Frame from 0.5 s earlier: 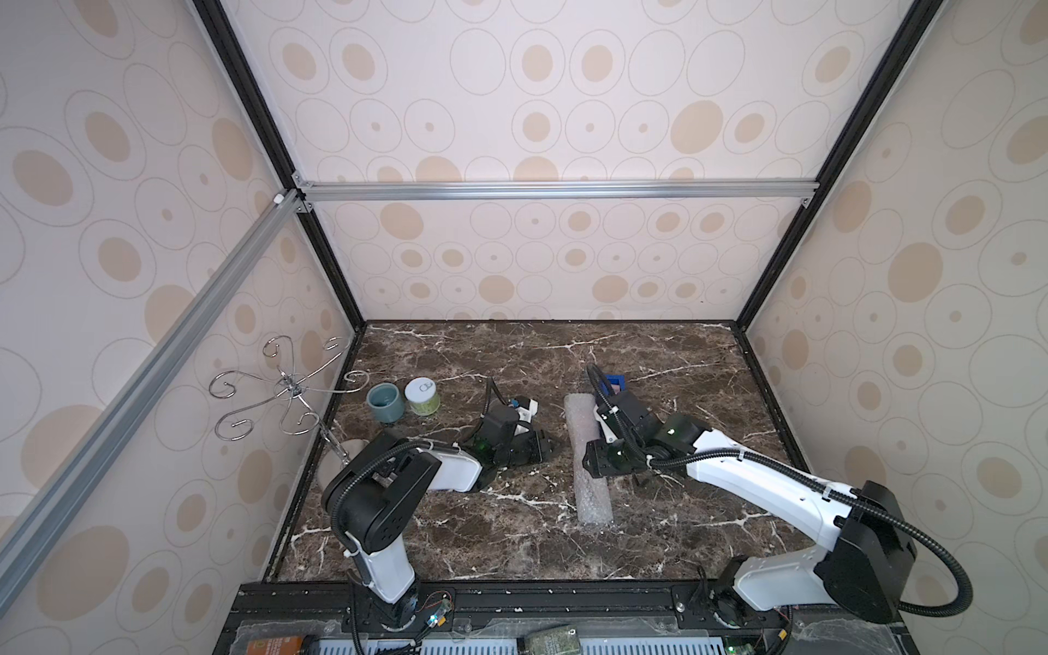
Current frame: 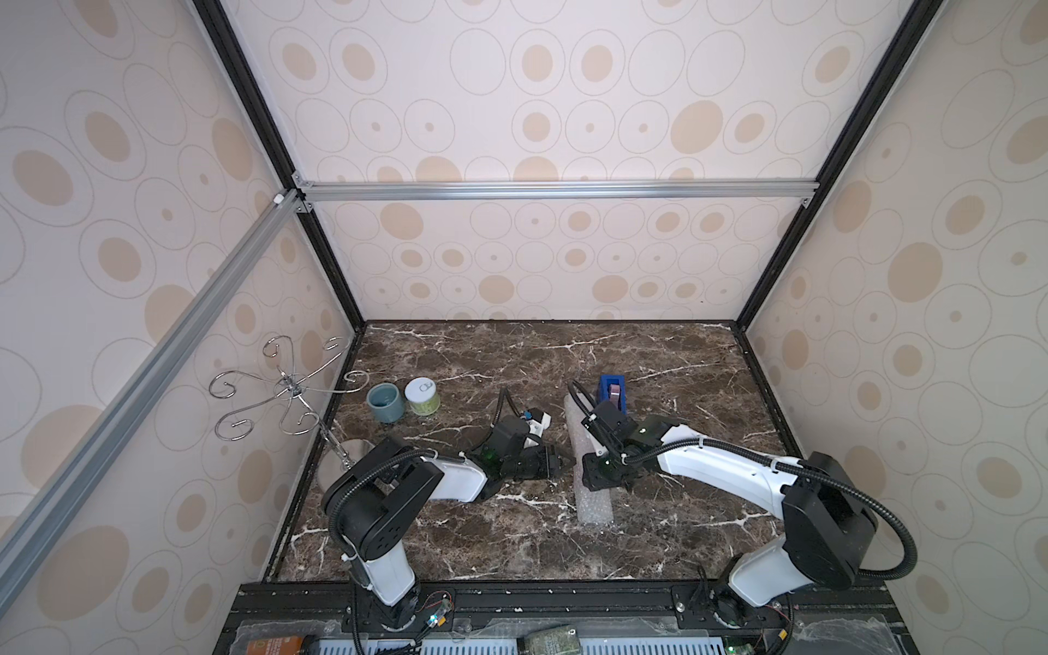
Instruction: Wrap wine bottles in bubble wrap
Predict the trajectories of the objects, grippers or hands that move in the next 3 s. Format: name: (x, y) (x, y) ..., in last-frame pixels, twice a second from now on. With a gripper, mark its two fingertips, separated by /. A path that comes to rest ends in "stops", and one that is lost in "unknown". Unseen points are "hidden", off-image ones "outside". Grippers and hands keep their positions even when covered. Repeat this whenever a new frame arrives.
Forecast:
robot's left gripper: (565, 464)/(575, 461) (559, 465)/(570, 463) (506, 400)/(525, 401) (414, 405)/(456, 407) (391, 429)/(434, 423) (389, 420)/(430, 414) (397, 404)/(438, 401)
robot's right gripper: (584, 482)/(600, 479) (578, 485)/(603, 479) (625, 419)/(667, 416) (668, 427)/(711, 426) (668, 423)/(710, 424) (665, 417)/(705, 417) (668, 408)/(707, 409)

